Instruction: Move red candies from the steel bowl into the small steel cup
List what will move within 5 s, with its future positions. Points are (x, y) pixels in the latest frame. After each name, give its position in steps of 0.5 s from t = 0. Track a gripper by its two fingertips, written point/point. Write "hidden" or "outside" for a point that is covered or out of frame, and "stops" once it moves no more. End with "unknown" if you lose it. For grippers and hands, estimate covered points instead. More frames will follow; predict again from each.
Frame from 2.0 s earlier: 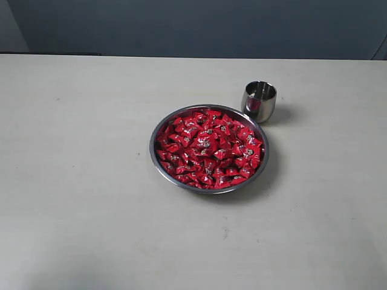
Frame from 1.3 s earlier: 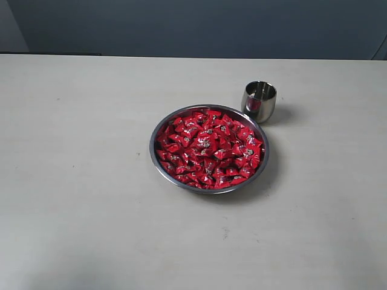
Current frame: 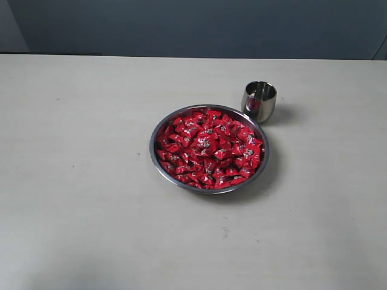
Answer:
red wrapped candy: (224, 129) (224, 129) (224, 129) (224, 129) (224, 129) (224, 130) (224, 130) (224, 123) (262, 73) (265, 77) hidden
robot's right gripper: outside outside (297, 47)/(297, 47) (241, 101)/(241, 101) (225, 105)/(225, 105) (213, 114)/(229, 109) (218, 133)/(234, 128) (227, 134)/(228, 134) (258, 61)/(259, 60) (261, 72)/(262, 72) (251, 86)/(267, 82)

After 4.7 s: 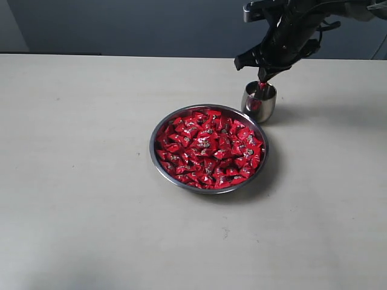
red wrapped candy: (221, 124) (221, 124) (221, 124) (221, 124) (222, 125) (223, 108) (252, 85) (265, 79) (260, 82) hidden hidden
robot's right gripper: (259, 80)/(260, 80) (251, 86)/(267, 82) (214, 92)/(229, 92) (213, 116)/(227, 112) (215, 123)/(223, 122) (221, 111)/(221, 110) (253, 75)/(253, 75) (260, 67)/(260, 67) (257, 76)/(259, 75) (250, 83)/(260, 80) (205, 108)/(214, 106)

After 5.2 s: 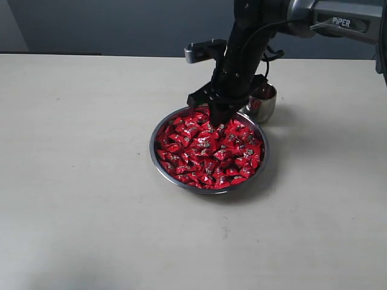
red wrapped candy: (204, 143) (204, 143) (204, 143) (203, 140) (217, 116) (278, 61) (262, 82) (260, 95) hidden hidden hidden
robot's right gripper: (208, 128)/(217, 124) (204, 134)/(213, 131) (200, 140)/(209, 137) (200, 144)/(204, 142) (204, 119)/(204, 119) (276, 62)/(276, 62) (264, 82)/(264, 82) (253, 85)/(268, 83) (206, 119)/(221, 114) (202, 133)/(217, 130) (198, 134)/(213, 132)

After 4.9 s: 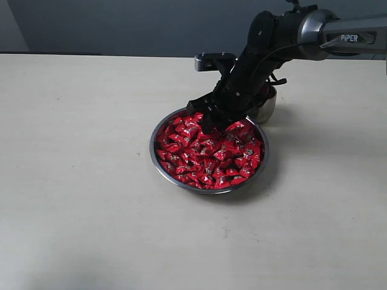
red wrapped candy: (207, 135) (205, 132) (209, 122) (240, 84) (263, 83) (262, 93) stops
robot's right gripper: (199, 132)/(214, 130) (204, 133)/(206, 133) (207, 121)/(207, 121) (243, 81)/(243, 81) (273, 79)/(273, 79) (262, 81)/(267, 80) (247, 83)/(261, 82) (209, 110)/(222, 108) (188, 121)/(201, 117) (180, 117)/(192, 115) (179, 122)/(192, 120)

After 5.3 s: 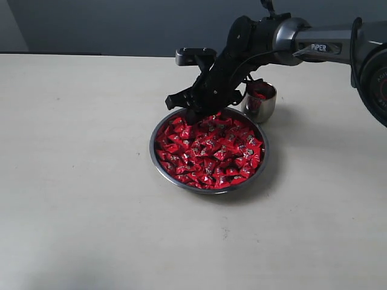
red wrapped candy: (187, 132) (196, 103) (264, 72) (260, 78) (256, 83) (256, 85) hidden hidden hidden hidden hidden
red wrapped candy: (209, 126) (209, 126) (209, 126) (209, 126) (209, 126) (209, 126) (209, 126) (209, 126) (209, 127) (210, 123) (224, 91)
robot's right gripper: (185, 123)/(185, 123) (190, 95)/(190, 95) (257, 63)/(257, 63) (264, 68)/(264, 68) (256, 74)/(256, 74) (252, 73)/(257, 73) (228, 76)/(239, 77) (202, 127)/(213, 123) (199, 133)/(210, 129) (202, 132)/(208, 129) (209, 90)/(216, 87)

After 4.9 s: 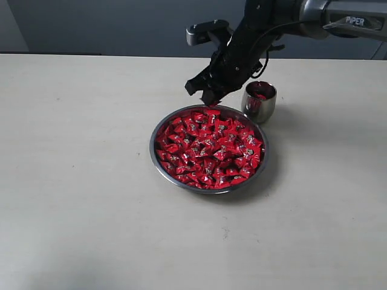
red wrapped candy: (212, 101) (273, 51) (270, 75) (263, 87) (262, 93) (263, 94) hidden hidden hidden hidden hidden
robot's right gripper: (202, 103)/(209, 100) (264, 51)/(273, 49) (258, 80)/(266, 78) (255, 85)/(263, 84) (250, 89)/(265, 87) (218, 95)/(232, 94) (229, 116)/(241, 114) (245, 134)/(251, 134) (223, 142)/(243, 144) (219, 117)/(239, 119) (219, 136)/(239, 136)

